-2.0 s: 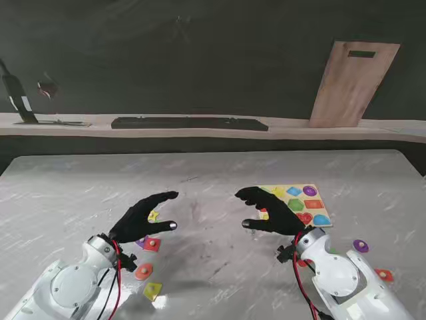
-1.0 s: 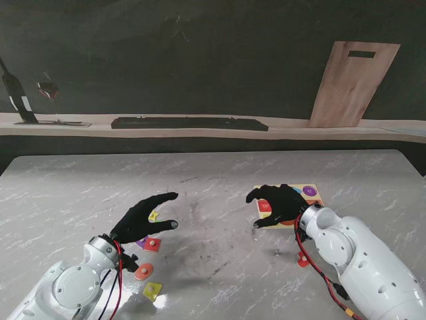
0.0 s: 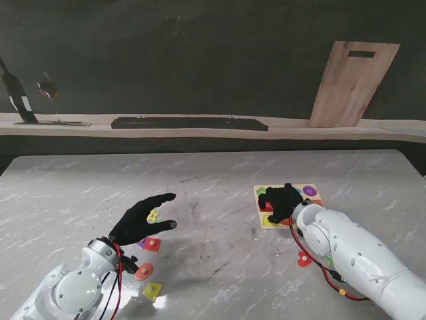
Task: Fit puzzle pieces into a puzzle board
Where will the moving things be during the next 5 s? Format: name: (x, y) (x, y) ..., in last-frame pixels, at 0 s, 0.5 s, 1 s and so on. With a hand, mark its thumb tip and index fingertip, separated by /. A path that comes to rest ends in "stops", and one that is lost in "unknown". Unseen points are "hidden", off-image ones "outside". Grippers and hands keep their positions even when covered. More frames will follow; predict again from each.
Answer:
wooden shape puzzle board: (291, 206) (292, 208) (281, 215) (264, 223) (248, 229) (246, 230) stops
left hand: (176, 224)/(176, 195) (177, 223)/(176, 196) (178, 222)/(177, 195) (177, 221)/(177, 194) (177, 220)/(177, 193) (186, 223)/(186, 197) (197, 227)/(199, 202) (208, 231)/(211, 207) (212, 239)/(218, 212) (215, 242)/(223, 214) (213, 244)/(222, 216)
right hand: (269, 219)/(262, 207) (263, 219)/(259, 209) (252, 227)/(249, 218) (233, 235)/(231, 225) (211, 241)/(209, 232) (225, 241)/(221, 229) (248, 240)/(241, 223) (270, 239)/(261, 217) (275, 245)/(267, 219) (275, 245)/(268, 218) (271, 245)/(264, 217)

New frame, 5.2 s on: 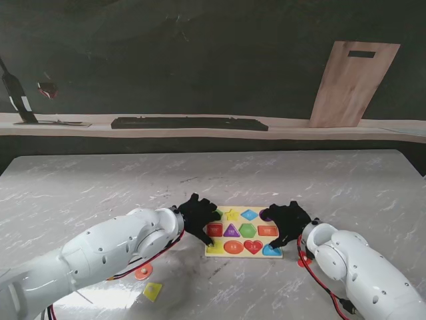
wooden shape puzzle board: (242, 231) (230, 236) (222, 241) (220, 242) stops
left hand: (212, 245)/(220, 217) (199, 251)/(208, 222) (190, 257)/(199, 227) (189, 261)/(197, 229) (190, 260)/(197, 229) (189, 259)/(195, 229) (191, 257)/(196, 230) (192, 254)/(196, 231) (190, 242)/(191, 218) (190, 229)/(188, 205) (191, 226)/(190, 202)
right hand: (270, 246)/(263, 217) (258, 250)/(251, 222) (251, 254)/(242, 225) (247, 252)/(240, 226) (243, 249)/(238, 224) (244, 252)/(238, 225) (241, 248)/(236, 222) (239, 244)/(234, 220) (242, 241)/(239, 216) (251, 240)/(248, 215) (270, 254)/(263, 230)

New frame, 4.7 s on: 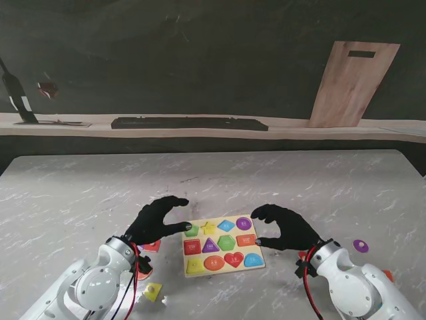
red heart piece: (304, 259) (304, 259) (304, 259) (304, 259) (304, 259) (304, 259) (304, 258) (299, 259) (288, 251) (266, 253) (249, 255)
left hand: (190, 226)/(188, 202) (192, 225)/(192, 202) (195, 230)/(197, 206) (194, 228)/(195, 205) (193, 227)/(193, 204) (192, 225)/(192, 203) (192, 225)/(192, 204) (191, 224)/(190, 203) (189, 223)/(188, 202) (187, 222)/(186, 201) (186, 221)/(185, 200)
right hand: (256, 241)/(252, 217) (281, 264)/(273, 241) (307, 264)/(294, 250) (310, 257)/(298, 250) (309, 256)/(299, 252) (307, 257)/(299, 254) (306, 255)/(300, 254) (302, 255)/(296, 254) (290, 249)/(286, 246) (269, 250)/(265, 247) (253, 253)/(250, 249)

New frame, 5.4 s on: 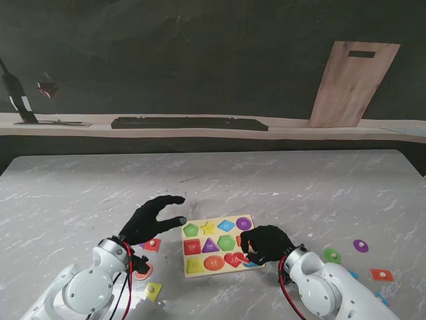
red heart piece: (242, 257) (236, 258) (233, 258) (232, 259) (233, 259) (233, 259) stops
right hand: (247, 256)/(244, 251) (241, 256)/(238, 251) (237, 257)/(235, 252) (235, 258)/(233, 253) (235, 258)/(233, 253) (235, 259)/(233, 253) (234, 261)/(236, 253) (232, 262)/(240, 250) (234, 257)/(238, 239) (246, 250)/(246, 228) (274, 247)/(269, 225)

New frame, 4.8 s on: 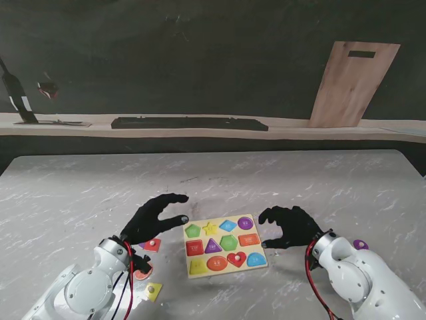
green hexagon piece: hidden (332, 256) (332, 256) (332, 256) (332, 256) (332, 256) (332, 256) (331, 255) (324, 254) (284, 238) (250, 231)
left hand: (188, 219)/(188, 198) (191, 229)/(192, 203) (192, 233)/(194, 207) (193, 232)/(195, 206) (194, 231)/(196, 206) (194, 230)/(195, 205) (194, 229)/(195, 205) (194, 229)/(195, 205) (193, 229)/(194, 205) (191, 229)/(191, 204) (190, 228)/(190, 204)
right hand: (262, 245)/(260, 222) (291, 250)/(282, 230) (312, 252)/(302, 235) (332, 253)/(321, 240) (337, 257)/(328, 246) (336, 257)/(329, 248) (335, 257)/(329, 249) (333, 257)/(330, 251) (327, 253)/(323, 249) (287, 239)/(283, 234) (253, 231)/(249, 227)

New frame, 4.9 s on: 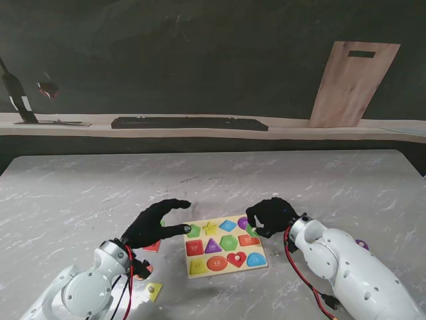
green hexagon piece: (253, 230) (235, 236) (230, 242) stops
right hand: (256, 231)/(252, 226) (238, 235)/(234, 231) (233, 241)/(230, 237) (231, 242)/(228, 238) (230, 242)/(228, 238) (227, 244)/(232, 237) (230, 240)/(239, 231) (251, 231)/(260, 222) (289, 248)/(298, 239) (327, 266)/(336, 256) (356, 280)/(364, 269)

